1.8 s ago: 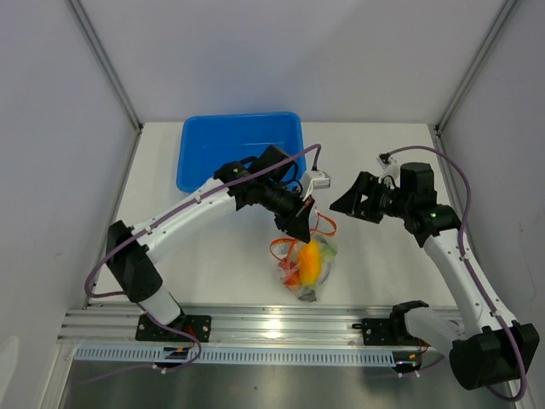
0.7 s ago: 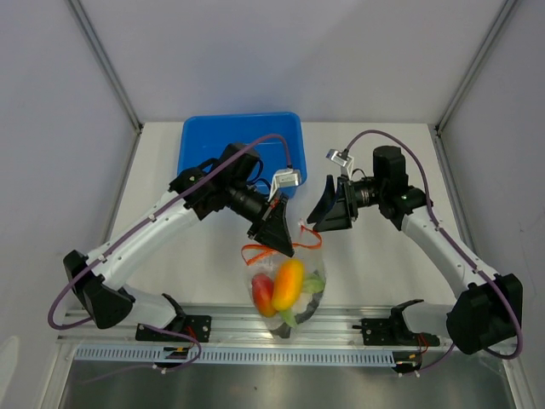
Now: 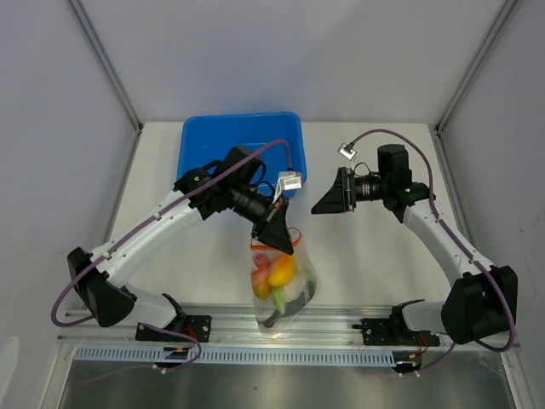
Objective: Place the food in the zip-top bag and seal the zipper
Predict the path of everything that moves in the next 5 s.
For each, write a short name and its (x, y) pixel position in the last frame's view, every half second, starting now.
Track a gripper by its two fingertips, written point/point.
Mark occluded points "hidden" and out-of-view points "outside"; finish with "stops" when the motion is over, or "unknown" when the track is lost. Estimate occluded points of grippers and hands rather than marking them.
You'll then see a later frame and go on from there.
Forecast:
clear zip-top bag with orange zipper: (282, 281) (282, 276) (284, 275) (290, 272) (292, 270) (292, 271) (297, 270) (305, 262) (309, 253) stops
yellow toy mango: (282, 269) (282, 266) (285, 263) (290, 258) (292, 256) (291, 257) (292, 258) (296, 253) (299, 250) (300, 258) (300, 261)
red-orange toy fruit: (261, 283) (261, 278) (264, 276) (268, 271) (270, 268) (270, 270) (273, 267) (282, 262) (289, 260) stops
toy cauliflower with green leaves: (293, 287) (293, 282) (295, 280) (298, 277) (299, 276) (299, 277) (301, 276) (310, 267) (317, 256) stops
dark grey toy fish: (291, 307) (291, 301) (292, 300) (297, 295) (299, 293) (300, 294) (303, 293) (309, 282) (314, 269) stops
robot's left gripper: (293, 252)/(293, 252) (292, 250)/(292, 250) (294, 250)/(294, 250) (293, 241)/(293, 241) (296, 241)/(296, 241) (297, 242)/(297, 242) (293, 244)/(293, 244) (281, 232)/(294, 252) (286, 216)/(301, 240) (304, 220)/(314, 247) (308, 217)/(324, 244)
robot's right gripper: (311, 211)/(314, 210) (298, 216)/(303, 219) (288, 209)/(297, 212) (295, 212)/(315, 213) (301, 223)/(315, 223) (301, 228)/(305, 228) (310, 231)/(310, 231) (320, 223)/(320, 223) (319, 232)/(319, 232) (320, 222)/(320, 222) (317, 218)/(317, 218)

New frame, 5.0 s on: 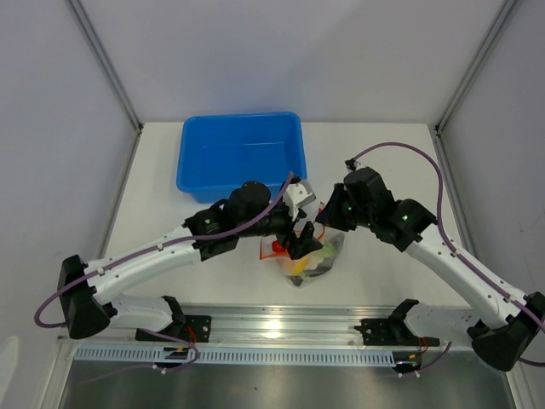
clear zip-top bag with orange zipper: (306, 251) (306, 251) (307, 251) (304, 255) (300, 262) (295, 274) (293, 278) stops
yellow toy mango: (300, 261) (300, 259) (298, 257) (294, 259) (288, 265) (280, 275) (277, 277) stops
red-orange toy fruit: (289, 262) (289, 260) (289, 258) (286, 260) (281, 264) (274, 271) (271, 273) stops
toy cauliflower with green leaves: (318, 256) (318, 255) (319, 254) (316, 258) (311, 268) (305, 281) (302, 284) (300, 284) stops
dark grey toy fish: (315, 268) (318, 268) (319, 265) (320, 269) (317, 279) (312, 291) (311, 294) (309, 293) (306, 298) stops
robot's left gripper: (307, 217)/(322, 244) (303, 212)/(323, 236) (312, 219)/(322, 231) (312, 229)/(312, 229) (309, 246)/(309, 246) (301, 259)/(301, 259) stops
robot's right gripper: (317, 218)/(317, 218) (316, 217)/(316, 217) (318, 216)/(318, 217) (310, 211)/(330, 217) (321, 211)/(349, 212) (313, 239)/(321, 232) (311, 248)/(312, 240) (308, 253)/(309, 246) (307, 257)/(307, 251) (309, 259)/(308, 257) (310, 264)/(309, 261)

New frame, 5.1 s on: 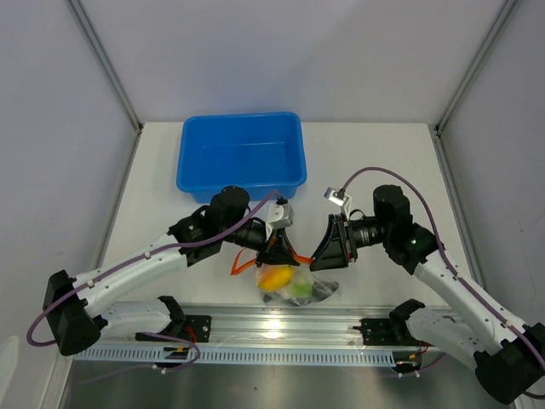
clear zip-top bag with orange zipper: (290, 279) (290, 278) (291, 270) (297, 267) (298, 274) (294, 274) (290, 274) stops
yellow toy mango: (276, 278) (273, 278) (273, 271) (279, 263) (278, 261) (275, 264) (272, 267) stops
toy cauliflower with green leaves: (298, 286) (296, 286) (296, 280) (300, 275) (299, 277) stops
dark grey toy fish: (305, 294) (304, 297) (306, 291) (315, 285) (312, 293) (309, 292) (305, 292) stops
robot's left gripper: (301, 262)/(301, 262) (300, 259)/(299, 264) (291, 231)/(294, 264) (305, 228)/(308, 258) (305, 246)/(305, 258) (299, 255)/(299, 255) stops
robot's right gripper: (309, 267)/(308, 263) (308, 265)/(308, 265) (308, 244)/(308, 244) (308, 251)/(308, 251) (310, 252)/(310, 252) (310, 251)/(315, 244) (304, 257)/(306, 254) stops

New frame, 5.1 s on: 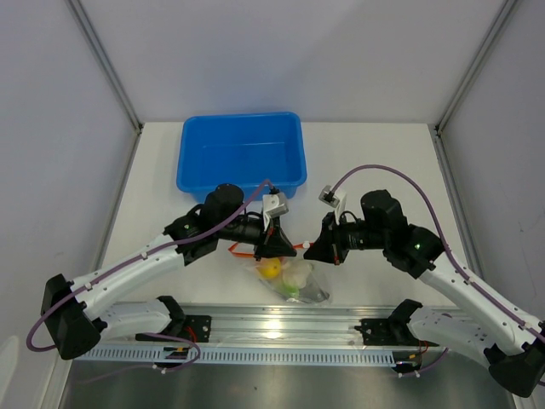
robot's left gripper: (296, 252)/(296, 252) (303, 241)/(303, 255) (307, 245)/(307, 251) (307, 249)/(307, 251) (308, 248)/(308, 248) (306, 248)/(306, 248) (305, 248)/(305, 248) (304, 250)/(304, 250) (303, 251)/(303, 251) (302, 245)/(302, 245) (297, 244)/(297, 244)
robot's right gripper: (304, 255)/(304, 255) (304, 256)/(304, 256) (303, 257)/(303, 257) (303, 258)/(303, 258) (306, 253)/(306, 253) (308, 252)/(308, 252) (308, 254)/(308, 254) (301, 257)/(301, 256) (297, 258)/(299, 254) (300, 251)/(300, 251) (306, 242)/(306, 242)

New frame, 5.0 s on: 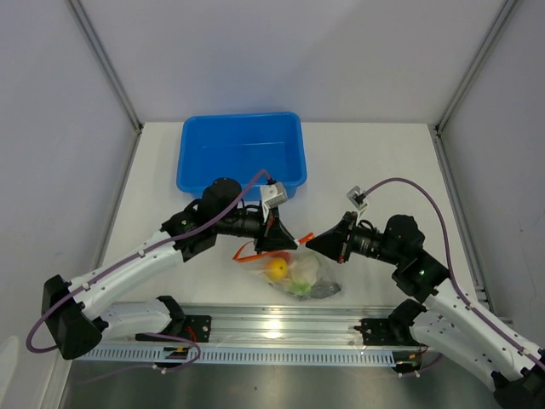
clear zip-top bag with orange zipper: (295, 268) (295, 273) (295, 273) (295, 273) (295, 272) (295, 271) (294, 268) (298, 265) (304, 263) (314, 255) (324, 246)
yellow toy mango: (276, 269) (275, 273) (275, 273) (274, 273) (274, 273) (276, 272) (277, 274) (283, 272) (288, 268) (298, 254) (308, 241)
red-orange toy fruit: (281, 259) (280, 262) (280, 262) (280, 262) (280, 262) (280, 261) (274, 269) (276, 270) (281, 271) (293, 257) (305, 243)
toy cauliflower with green leaves: (304, 273) (303, 276) (303, 276) (302, 276) (302, 276) (303, 274) (302, 273) (306, 271) (311, 271) (315, 265) (320, 259)
dark grey toy fish: (312, 289) (312, 289) (313, 289) (313, 289) (312, 289) (311, 288) (303, 286) (301, 286) (305, 286) (311, 281) (317, 277)
robot's left gripper: (297, 245)/(297, 245) (294, 250)/(294, 250) (294, 251)/(294, 251) (294, 251)/(294, 251) (294, 251)/(294, 251) (290, 248)/(290, 248) (280, 252)/(280, 252) (268, 255)/(268, 255) (255, 258)/(255, 258) (244, 253)/(252, 258) (234, 245)/(257, 258)
robot's right gripper: (306, 242)/(306, 242) (304, 245)/(306, 239) (301, 247)/(302, 244) (299, 248)/(300, 246) (300, 248)/(300, 248) (306, 240)/(306, 240) (317, 234)/(317, 234) (331, 228)/(331, 228) (338, 227)/(338, 227) (340, 228)/(340, 228) (349, 227)/(349, 227)

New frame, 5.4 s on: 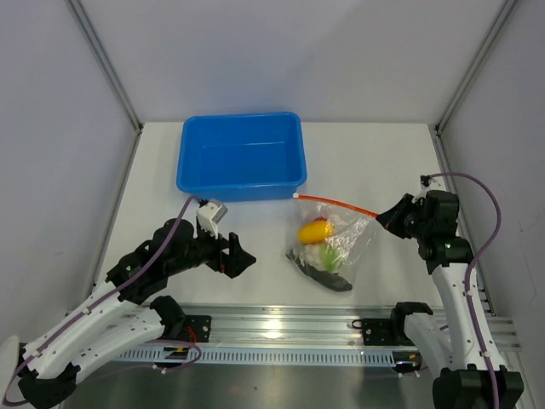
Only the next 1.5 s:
clear zip-top bag with orange zipper: (331, 240) (374, 228) (400, 221) (398, 217)
yellow toy mango: (315, 232) (372, 218) (414, 220) (412, 217)
red-orange toy fruit: (314, 233) (361, 217) (393, 210) (391, 208)
toy cauliflower with green leaves: (323, 255) (363, 237) (390, 226) (388, 225)
dark grey toy fish: (321, 273) (356, 253) (378, 240) (379, 239)
robot's left gripper: (232, 244)/(255, 257) (236, 250)/(257, 264) (240, 255)/(259, 268) (244, 258)/(262, 270)
robot's right gripper: (378, 217)/(378, 217) (430, 216)/(430, 216) (457, 229)/(458, 229) (439, 194)/(455, 220)

